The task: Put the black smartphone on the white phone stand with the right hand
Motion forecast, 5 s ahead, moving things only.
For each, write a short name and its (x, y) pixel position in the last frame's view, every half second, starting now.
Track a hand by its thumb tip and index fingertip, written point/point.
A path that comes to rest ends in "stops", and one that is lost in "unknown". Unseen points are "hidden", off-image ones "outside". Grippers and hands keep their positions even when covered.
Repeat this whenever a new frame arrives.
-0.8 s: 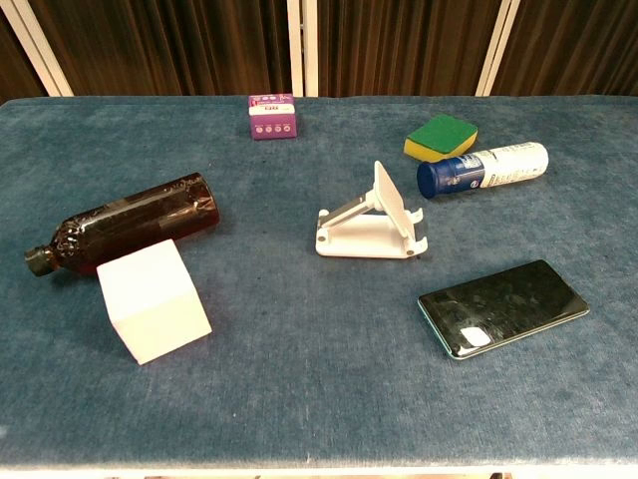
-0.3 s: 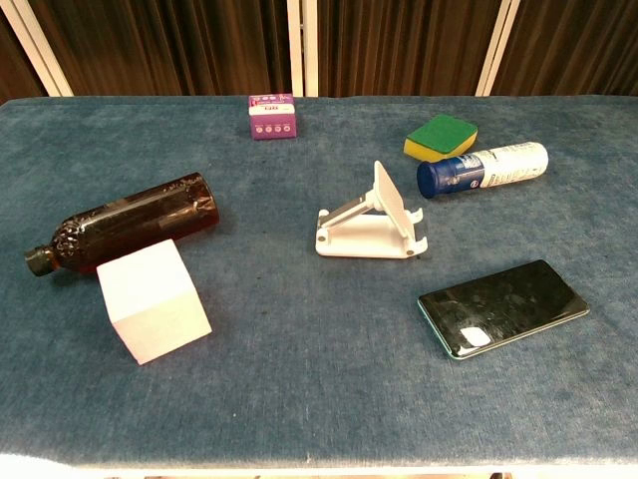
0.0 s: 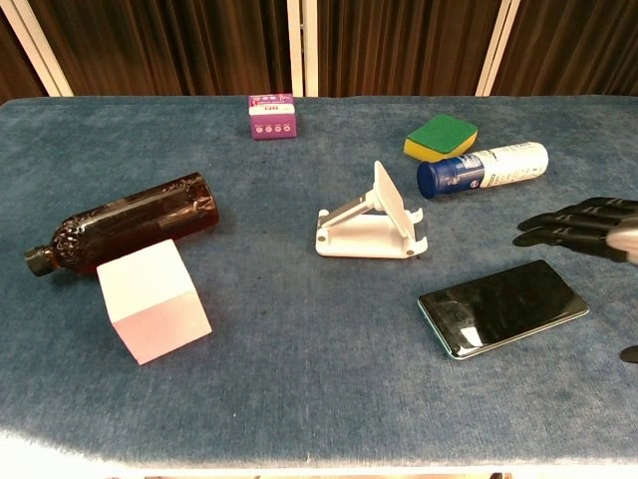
black smartphone: (502, 307) (502, 307) (502, 307) (508, 296) (511, 284) (500, 270) (481, 161) (421, 142) (388, 157) (382, 167) (384, 178)
right robot hand: (622, 355)/(514, 242) (521, 357)/(439, 276) (499, 361)/(425, 285) (503, 341)/(442, 271) (505, 323)/(456, 256) (493, 306)/(448, 237) (476, 187)/(442, 104) (407, 147)/(401, 82) (375, 160)/(366, 96) (368, 178)/(357, 110) (374, 190)/(370, 100)

